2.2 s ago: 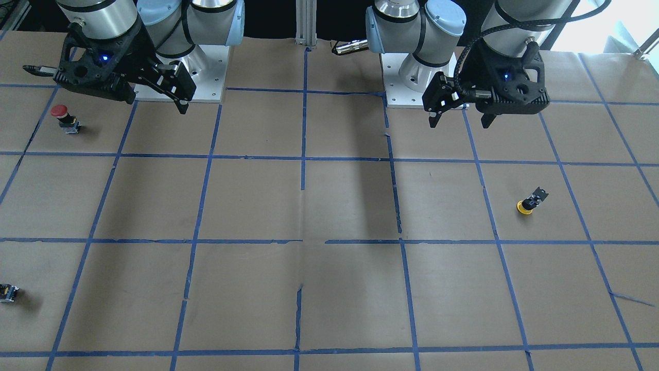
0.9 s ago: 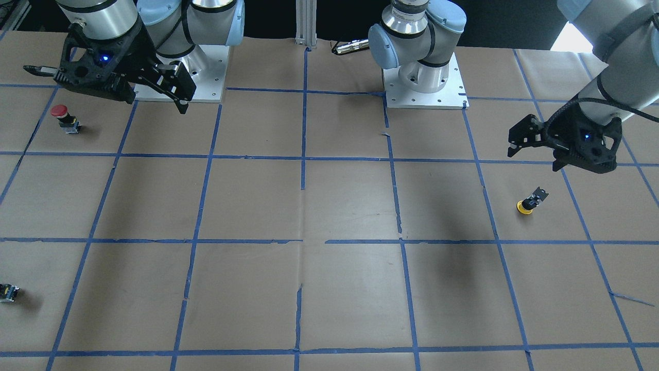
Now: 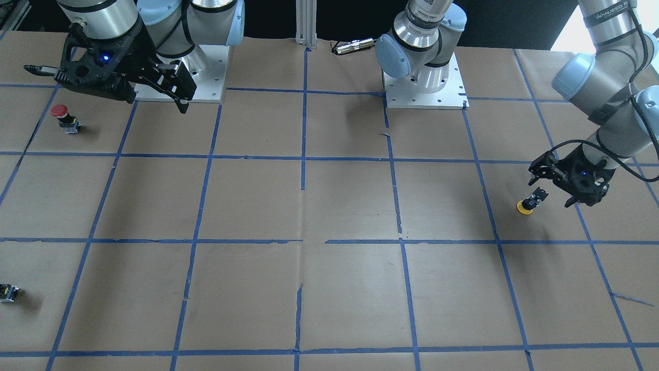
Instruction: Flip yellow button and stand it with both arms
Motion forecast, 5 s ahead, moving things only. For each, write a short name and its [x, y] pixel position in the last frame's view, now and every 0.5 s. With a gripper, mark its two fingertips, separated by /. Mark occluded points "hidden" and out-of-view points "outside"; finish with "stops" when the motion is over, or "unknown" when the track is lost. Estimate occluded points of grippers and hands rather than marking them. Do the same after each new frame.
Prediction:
yellow push button: [531, 201] [531, 202] [531, 203] [497, 193] [409, 167] [336, 126] [298, 92] [290, 74] stops
robot's left gripper: [564, 203]/[531, 183] [555, 208]/[526, 188] [546, 205]/[534, 197] [517, 196]/[506, 187] [424, 169]/[413, 160] [337, 127]/[329, 116] [306, 89]/[303, 73] [301, 80]/[300, 64] stops
robot's right gripper: [183, 109]/[135, 100] [183, 108]/[135, 98] [183, 107]/[135, 98] [183, 107]/[134, 98] [183, 107]/[134, 98] [183, 107]/[134, 98] [183, 107]/[134, 98] [183, 107]/[134, 97] [183, 106]/[135, 97] [220, 105]/[178, 99] [214, 111]/[188, 102]

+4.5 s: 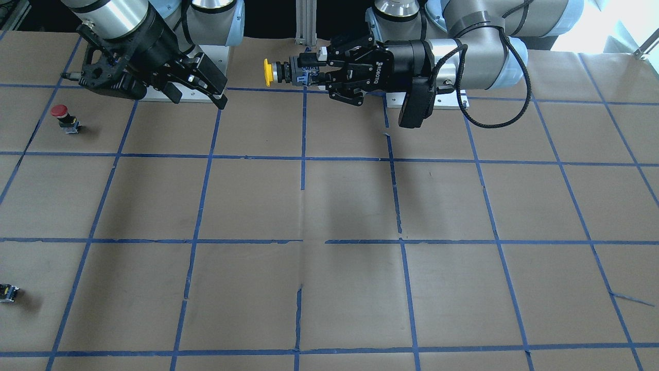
yellow push button: [289, 72] [289, 72] [289, 72] [289, 72] [289, 72] [289, 72] [286, 76] [244, 99] [163, 129] [96, 155] [49, 173]
robot's left gripper: [300, 78]/[299, 62] [300, 78]/[299, 62] [300, 77]/[299, 61] [300, 76]/[299, 59] [300, 77]/[299, 61] [300, 77]/[299, 60] [302, 82]/[301, 55] [309, 92]/[304, 54] [335, 124]/[317, 98] [398, 151]/[368, 138] [466, 149]/[422, 144]
robot's right gripper: [220, 105]/[179, 99] [214, 111]/[188, 101] [238, 100]/[229, 82] [272, 92]/[259, 73] [274, 87]/[262, 67] [278, 86]/[271, 73] [276, 86]/[271, 77] [226, 115]/[223, 106] [148, 139]/[136, 133] [87, 160]/[67, 157] [47, 174]/[25, 175]

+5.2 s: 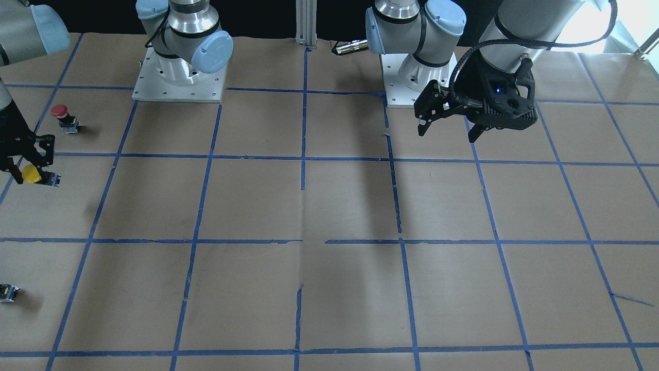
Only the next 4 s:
yellow push button: [40, 176] [39, 183] [38, 190] [37, 197] stops
robot's left gripper: [468, 140]/[422, 134] [472, 131]/[426, 126] [476, 129]/[430, 127] [476, 126]/[430, 124] [477, 125]/[431, 123] stops
robot's right gripper: [43, 178]/[21, 180] [33, 191]/[11, 195] [37, 196]/[16, 200] [44, 189]/[0, 196] [24, 177]/outside [12, 151]/outside [90, 104]/[35, 106] [154, 89]/[102, 90] [178, 84]/[128, 83]

